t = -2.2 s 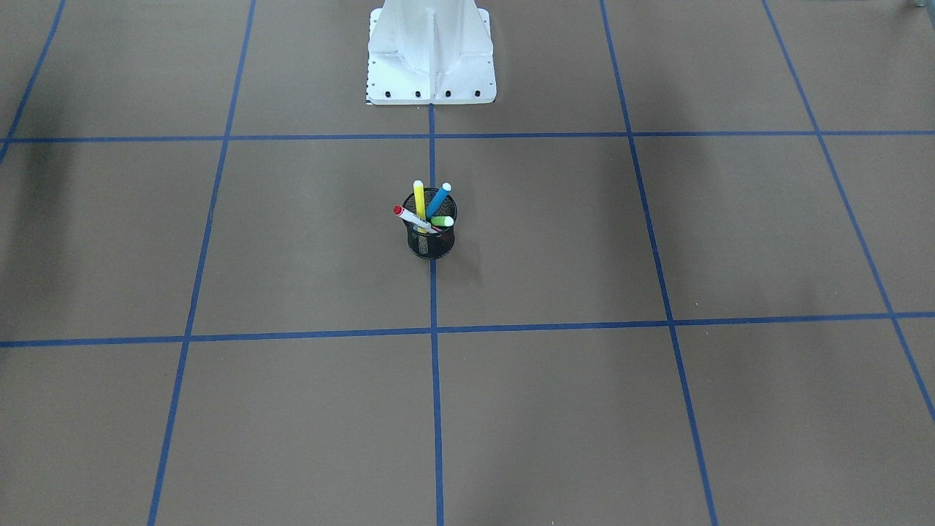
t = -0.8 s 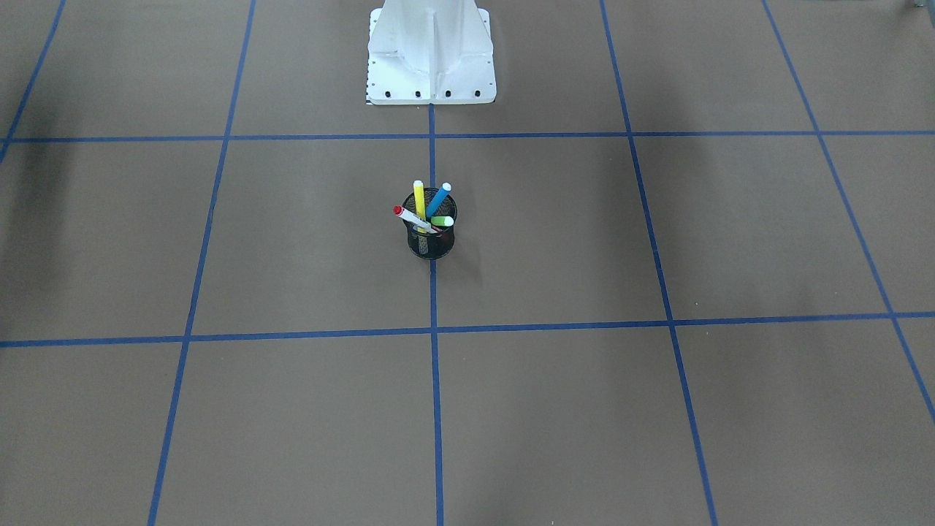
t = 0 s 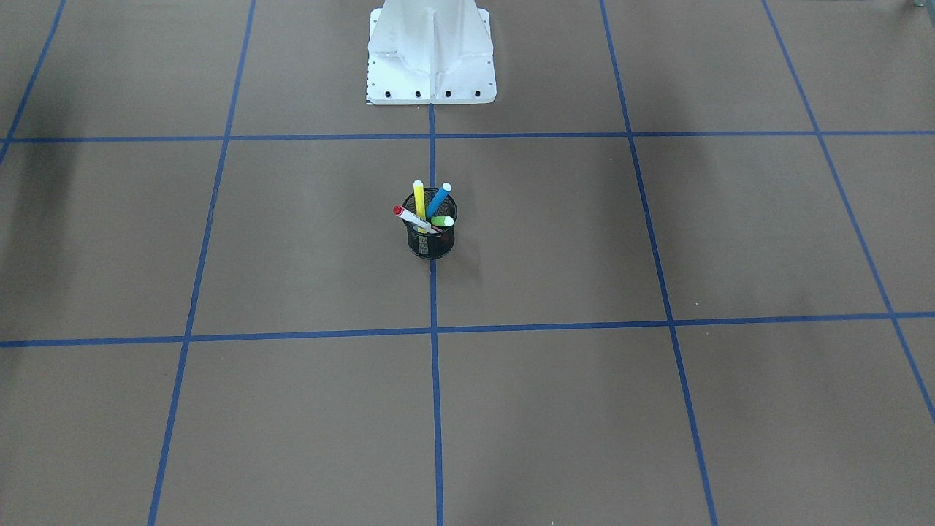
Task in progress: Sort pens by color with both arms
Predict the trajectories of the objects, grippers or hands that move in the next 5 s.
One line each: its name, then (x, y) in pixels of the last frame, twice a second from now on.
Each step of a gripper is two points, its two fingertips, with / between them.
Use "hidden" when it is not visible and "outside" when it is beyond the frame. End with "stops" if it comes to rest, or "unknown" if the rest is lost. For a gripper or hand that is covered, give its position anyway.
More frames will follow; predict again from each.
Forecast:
robot's right gripper: outside outside (135, 242)/(74, 252) (303, 221)/(241, 231) (411, 193)/(356, 203) (469, 190)/(425, 199) (463, 180)/(430, 190) (462, 179)/(432, 190) (461, 183)/(435, 193) (458, 187)/(434, 196) (448, 192)/(434, 197)

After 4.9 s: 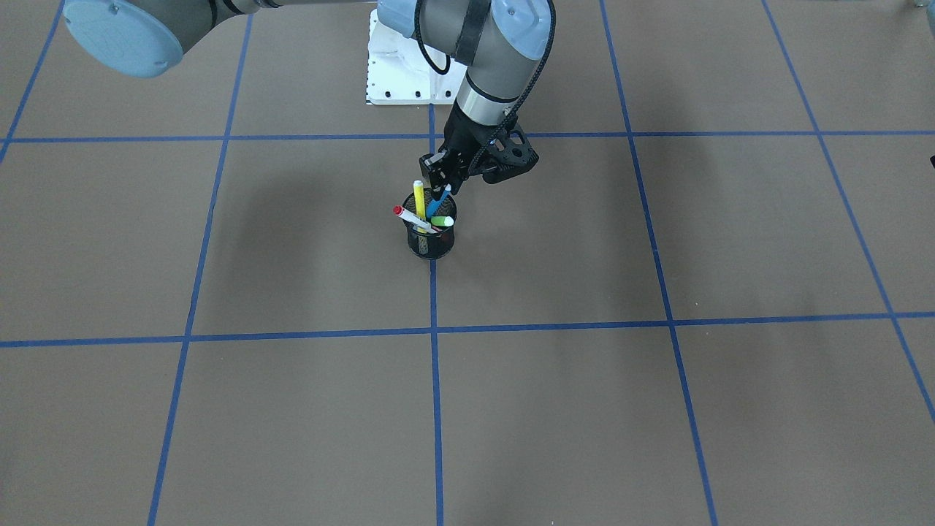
blue pen: (432, 212) (427, 203) (423, 194) (427, 186) (405, 276) (374, 390) (342, 400) (329, 403) (337, 396) (345, 389) (348, 389)
robot's right gripper: (449, 192)/(433, 197) (448, 192)/(439, 195) (437, 157)/(428, 160) (434, 145)/(423, 147) (418, 247)/(404, 250) (376, 365)/(362, 367) (337, 384)/(324, 385) (326, 371)/(314, 372) (331, 367)/(319, 367) (350, 356)/(338, 357) (365, 354)/(345, 356)

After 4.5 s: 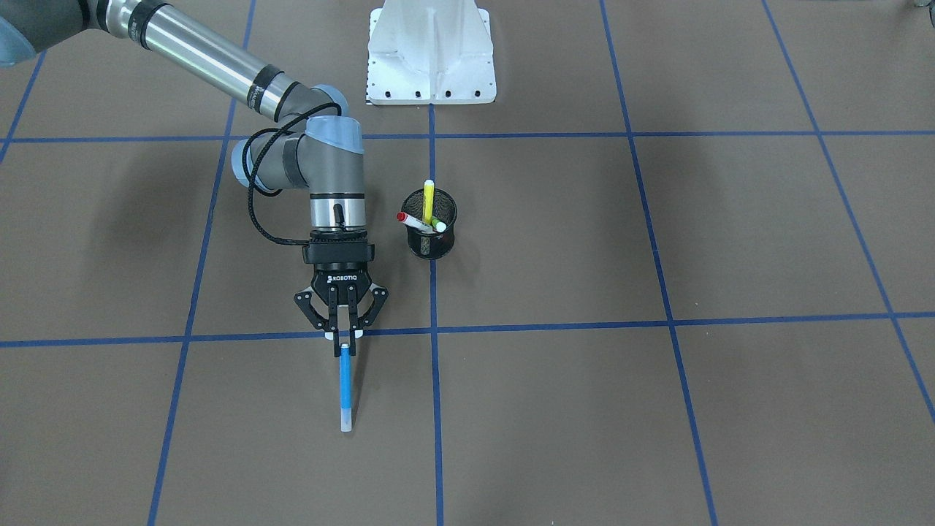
robot's left gripper: outside outside outside (899, 214)/(845, 221) (718, 216)/(665, 233) (572, 211)/(517, 235) (477, 222)/(424, 254) (436, 209)/(390, 238) (428, 209)/(394, 233) (424, 215)/(402, 229) (415, 217)/(405, 223)
robot's right gripper: (349, 356)/(338, 357) (364, 354)/(345, 356) (398, 331)/(340, 340) (331, 316)/(268, 332) (188, 304)/(126, 317) (85, 299)/(27, 309) (43, 293)/outside (37, 290)/outside stops

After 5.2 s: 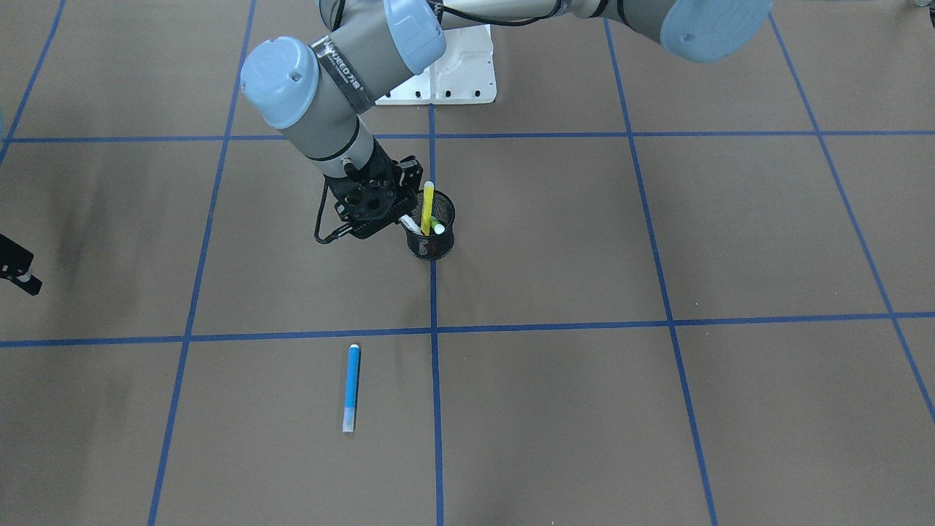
white pen with red cap: (413, 228) (417, 264) (420, 299) (424, 335) (415, 357) (406, 380) (403, 390) stops
robot's left gripper: (409, 214)/(399, 220) (403, 199)/(392, 206) (411, 215)/(398, 220) (429, 307)/(416, 310) (422, 364)/(410, 366) (413, 363)/(401, 364) (408, 364)/(397, 366) (415, 363)/(388, 366) (420, 350)/(371, 352) (561, 340)/(511, 338) (742, 330)/(693, 323)
robot's right gripper: (36, 291)/outside (35, 294)/outside (36, 302)/outside (45, 316)/outside (50, 320)/outside (50, 321)/outside (50, 325)/outside (52, 328)/outside (68, 335)/outside (229, 322)/(166, 332) (398, 257)/(336, 264)

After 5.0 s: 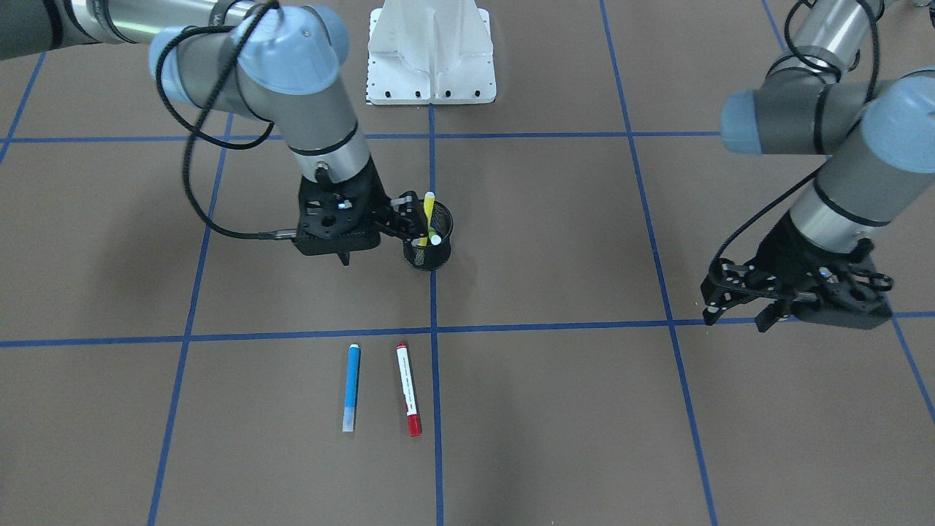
robot's left gripper: (751, 328)/(702, 321) (815, 294)/(770, 287) (822, 286)/(775, 279) stops
robot's right gripper: (407, 256)/(346, 262) (476, 248)/(423, 262) (461, 238)/(414, 254) (456, 236)/(417, 250) (449, 235)/(425, 245) (444, 235)/(426, 242) (438, 238)/(428, 241) (444, 222)/(432, 226) (448, 255)/(436, 259) (456, 348)/(443, 351) (471, 371)/(458, 373)

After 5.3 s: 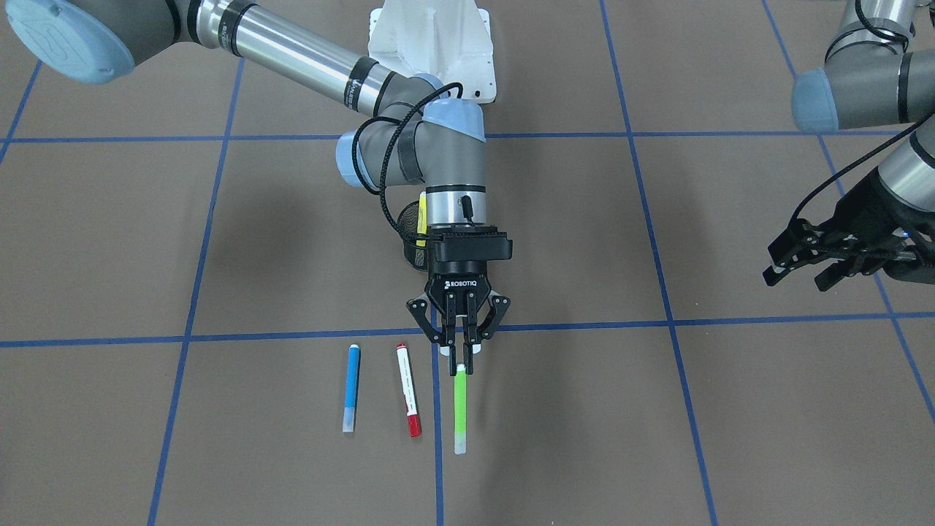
green pen: (460, 409) (462, 403) (463, 396) (467, 388) (477, 376) (488, 368) (495, 368) stops
robot's left gripper: (817, 286)/(768, 281) (816, 286)/(767, 281) (816, 287)/(767, 281) (815, 287)/(766, 281) (815, 287)/(766, 282) (804, 291)/(756, 288) (722, 291)/(668, 294) (578, 265)/(524, 269) (498, 206)/(441, 208) (457, 192)/(402, 192) (433, 204)/(395, 205)
robot's right gripper: (465, 374)/(453, 375) (472, 381)/(461, 382) (475, 370)/(464, 371) (469, 357)/(459, 359) (481, 348)/(459, 353) (490, 327)/(450, 339) (382, 334)/(325, 355) (224, 320)/(149, 340) (147, 316)/(75, 322) (118, 324)/(47, 325) (118, 315)/(49, 320)

